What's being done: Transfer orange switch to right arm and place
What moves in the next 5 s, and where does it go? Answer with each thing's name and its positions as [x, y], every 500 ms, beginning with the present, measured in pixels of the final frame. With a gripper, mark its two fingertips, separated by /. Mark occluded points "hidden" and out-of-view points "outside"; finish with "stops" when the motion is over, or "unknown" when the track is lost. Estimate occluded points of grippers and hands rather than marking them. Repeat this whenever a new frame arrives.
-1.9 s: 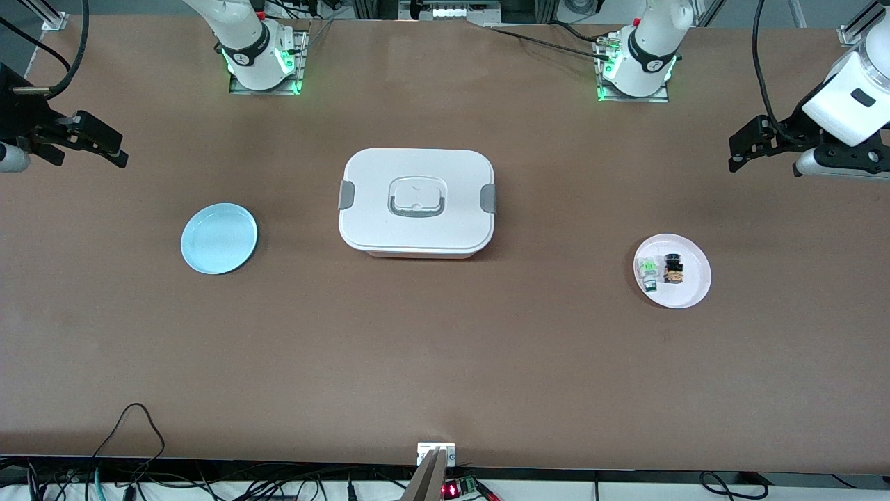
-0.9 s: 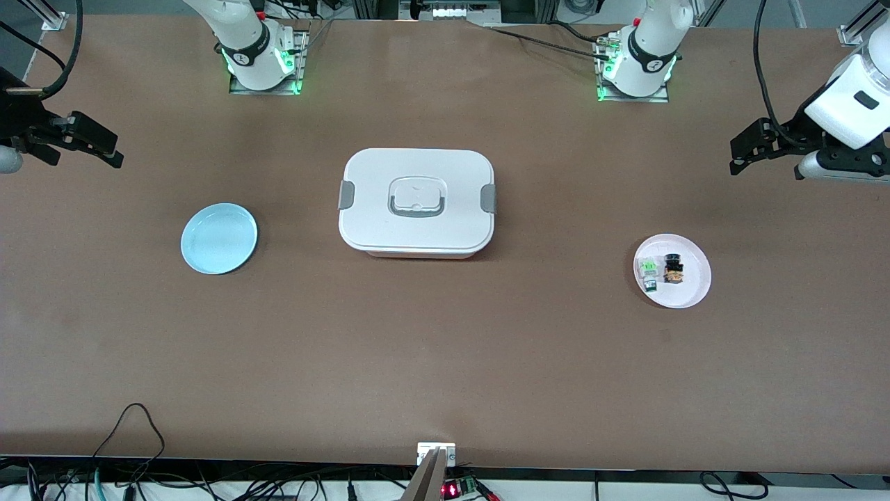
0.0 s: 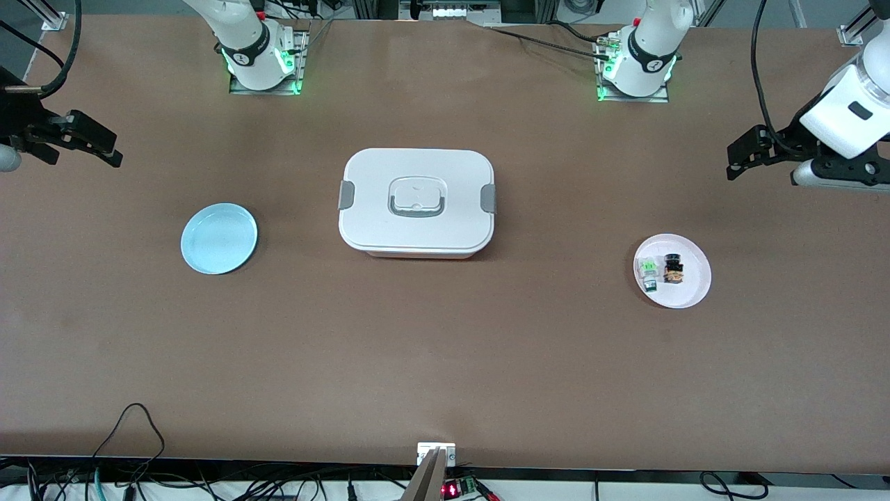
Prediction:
orange and black switch: [673, 269] [673, 269] [673, 269] [673, 269] [673, 269] [673, 269] [673, 269] [673, 269] [638, 260] [589, 248] [540, 236]
robot's left gripper: [729, 175]/[788, 180] [700, 196]/[751, 202] [669, 230]/[702, 258] [675, 232]/[688, 269] [671, 244]/[672, 280] [676, 249]/[676, 284] [673, 251]/[673, 285] [671, 256]/[671, 282] [670, 261]/[674, 287] [601, 242]/[608, 272] [536, 220]/[542, 257]
robot's right gripper: [56, 156]/[116, 159] [55, 155]/[115, 158] [55, 155]/[115, 158] [50, 155]/[110, 159] [50, 155]/[109, 159] [50, 155]/[109, 158] [66, 156]/[123, 158] [83, 156]/[138, 158] [115, 155]/[163, 153] [195, 146]/[224, 135] [249, 160]/[257, 145]

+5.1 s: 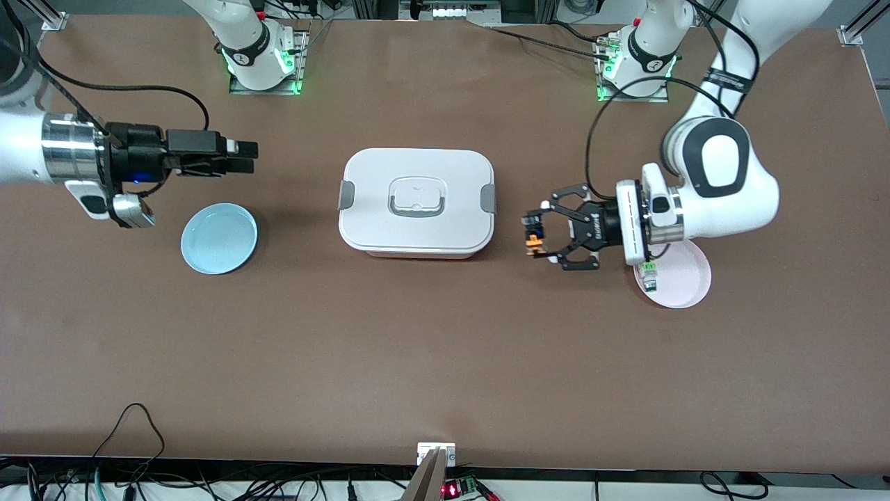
orange and black switch: [533, 234] [456, 191] [407, 165] [395, 159] [393, 158] [392, 157] [391, 158] [383, 163] [361, 166] [274, 197] [210, 228]
robot's left gripper: [524, 215]/[530, 253] [432, 153]/[432, 196] [394, 140]/[399, 184] [388, 136]/[393, 180] [385, 136]/[391, 180] [385, 136]/[391, 181] [385, 133]/[392, 182] [417, 155]/[427, 214] [548, 246]/[566, 300] [623, 267]/[650, 311] [686, 261]/[725, 294]
robot's right gripper: [255, 163]/[261, 149] [308, 181]/[304, 173] [373, 178]/[372, 175] [403, 165]/[403, 170] [407, 161]/[403, 175] [411, 163]/[409, 171] [411, 163]/[409, 171] [409, 166]/[407, 174] [372, 176]/[383, 174] [268, 207]/[283, 197] [204, 238]/[214, 222]

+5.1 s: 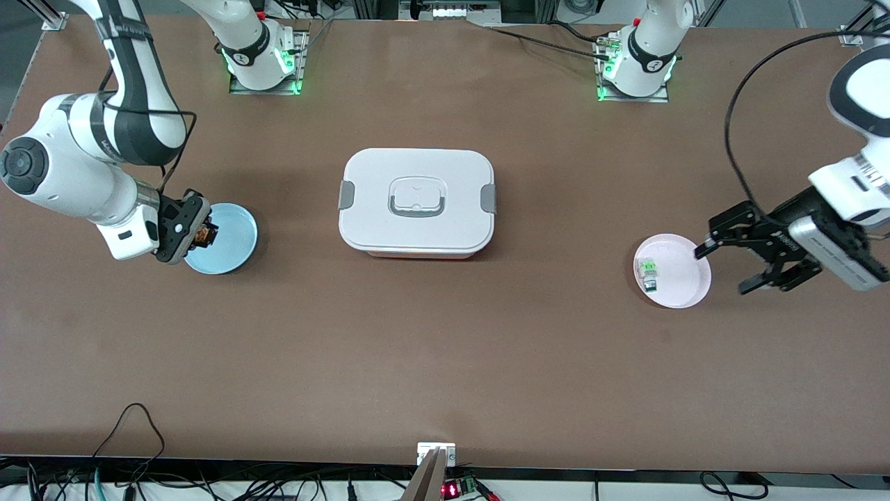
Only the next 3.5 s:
orange and black switch: [202, 232] [199, 234] [210, 238] [221, 241] stops
robot's left gripper: [698, 255]/[738, 288] [738, 189]/[792, 206] [734, 156]/[793, 154] [750, 167]/[808, 165] [753, 175]/[811, 174] [752, 177]/[809, 172] [743, 175]/[800, 174] [756, 176]/[815, 176]
robot's right gripper: [199, 241]/[209, 224] [197, 238]/[204, 223] [211, 246]/[217, 232] [222, 249]/[229, 232] [214, 257]/[230, 224] [189, 252]/[218, 221] [147, 227]/[190, 207] [120, 186]/[171, 177]

